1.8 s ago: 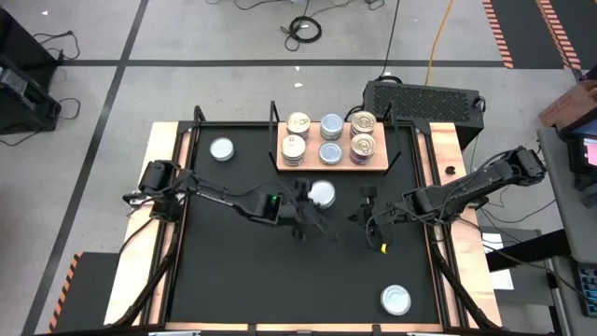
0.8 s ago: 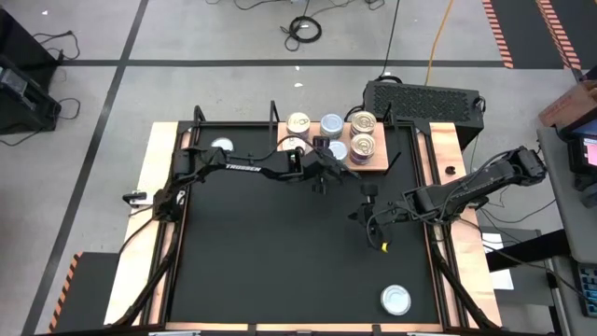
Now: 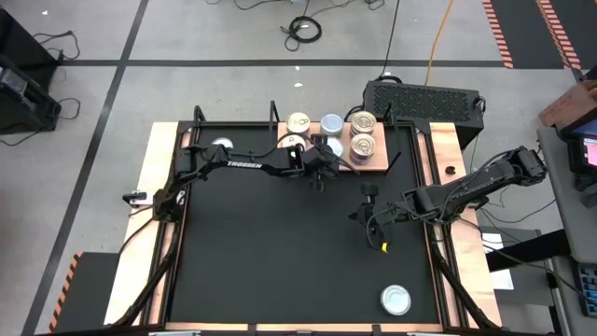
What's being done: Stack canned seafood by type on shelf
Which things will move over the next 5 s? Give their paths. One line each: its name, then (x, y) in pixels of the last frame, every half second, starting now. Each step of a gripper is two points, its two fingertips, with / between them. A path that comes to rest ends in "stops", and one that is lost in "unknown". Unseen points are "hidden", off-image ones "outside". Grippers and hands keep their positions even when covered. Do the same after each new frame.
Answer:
left gripper: (331, 165)/(329, 141) (331, 166)/(329, 140) (332, 171)/(330, 139) (306, 171)/(303, 137) (262, 173)/(254, 140) (238, 169)/(225, 140) (232, 164)/(216, 137) (231, 163)/(216, 137) stops
right gripper: (349, 215)/(350, 218) (349, 215)/(350, 218) (349, 215)/(350, 218) (344, 207)/(345, 211) (339, 198)/(339, 202) stops

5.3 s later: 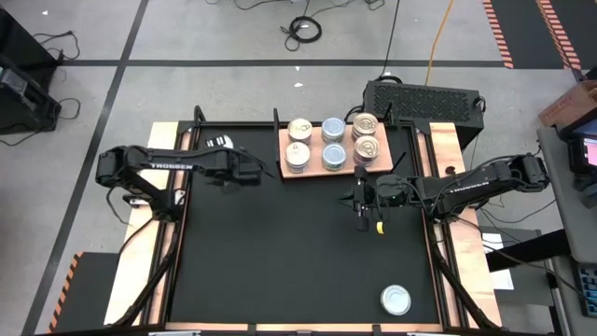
silver-lidded seafood can: (221, 147) (261, 139) (300, 131) (332, 124) stops
left gripper: (226, 161)/(219, 137) (264, 153)/(259, 129) (303, 145)/(298, 121) (335, 138)/(330, 114) (337, 134)/(331, 110) (337, 136)/(331, 112) (336, 139)/(330, 113) (335, 142)/(329, 112) (326, 150)/(321, 117) (290, 186)/(289, 150) (312, 242)/(313, 231)
right gripper: (338, 196)/(338, 200) (340, 191)/(340, 195) (343, 187)/(343, 190) (346, 181)/(346, 185) (348, 173)/(348, 177) (346, 173)/(346, 176) (346, 173)/(346, 176) (346, 173)/(346, 177) (347, 179)/(347, 183) (348, 210)/(348, 213) (375, 271)/(387, 285)

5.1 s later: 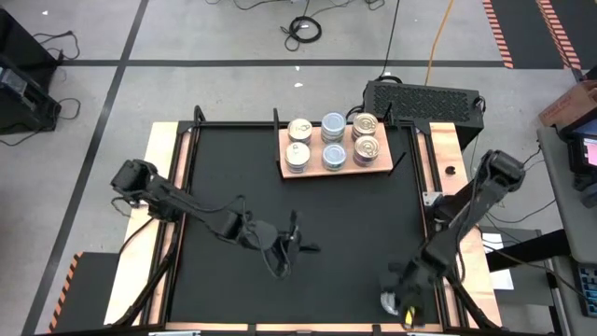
silver-lidded seafood can: (396, 300) (396, 300) (396, 300) (396, 300) (380, 292) (371, 285) (368, 263) (366, 238) (364, 213) (349, 174) (338, 151)
left gripper: (318, 251)/(320, 246) (336, 259)/(337, 256) (365, 283)/(368, 275) (372, 291)/(379, 273) (367, 300)/(379, 274) (363, 298)/(376, 272) (363, 277)/(372, 251) (362, 251)/(369, 226) (362, 226)/(366, 201) (349, 187)/(348, 162) (340, 164)/(336, 139)
right gripper: (381, 284)/(396, 301) (383, 290)/(408, 311) (383, 289)/(408, 311) (385, 289)/(406, 310) (372, 280)/(389, 303) (363, 271)/(381, 299) (368, 265)/(385, 293) (376, 260)/(392, 287) (383, 254)/(399, 280) (380, 253)/(396, 280) (379, 252)/(395, 280)

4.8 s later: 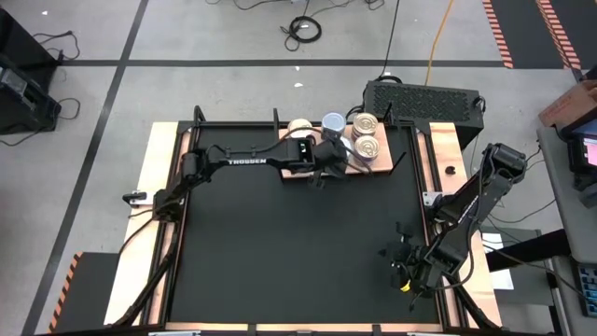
left gripper: (341, 163)/(338, 139) (337, 164)/(333, 140) (336, 165)/(332, 141) (336, 165)/(332, 141) (335, 163)/(332, 139) (335, 162)/(331, 137) (335, 163)/(332, 138) (336, 164)/(332, 138) (334, 167)/(331, 138) (319, 174)/(315, 140) (290, 191)/(289, 171)
right gripper: (379, 252)/(395, 280) (379, 252)/(395, 280) (379, 252)/(395, 280) (379, 252)/(395, 280) (379, 253)/(395, 281) (379, 254)/(395, 281) (379, 254)/(395, 281) (379, 254)/(395, 281) (379, 254)/(395, 281) (376, 253)/(390, 277) (366, 245)/(372, 256)

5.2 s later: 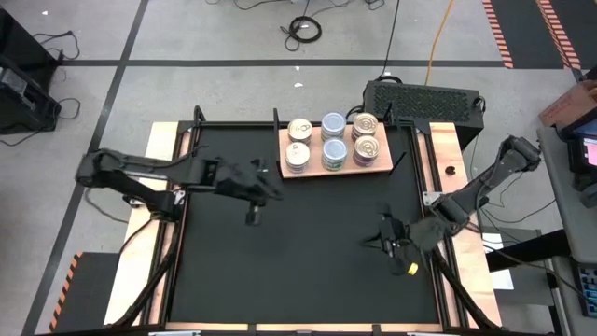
left gripper: (281, 200)/(281, 190) (248, 191)/(248, 188) (244, 192)/(244, 188) (241, 192)/(241, 188) stops
right gripper: (360, 240)/(362, 245) (353, 198)/(354, 202) (357, 195)/(358, 199) (361, 192)/(362, 196) (366, 189)/(366, 193) (366, 193)/(366, 197) stops

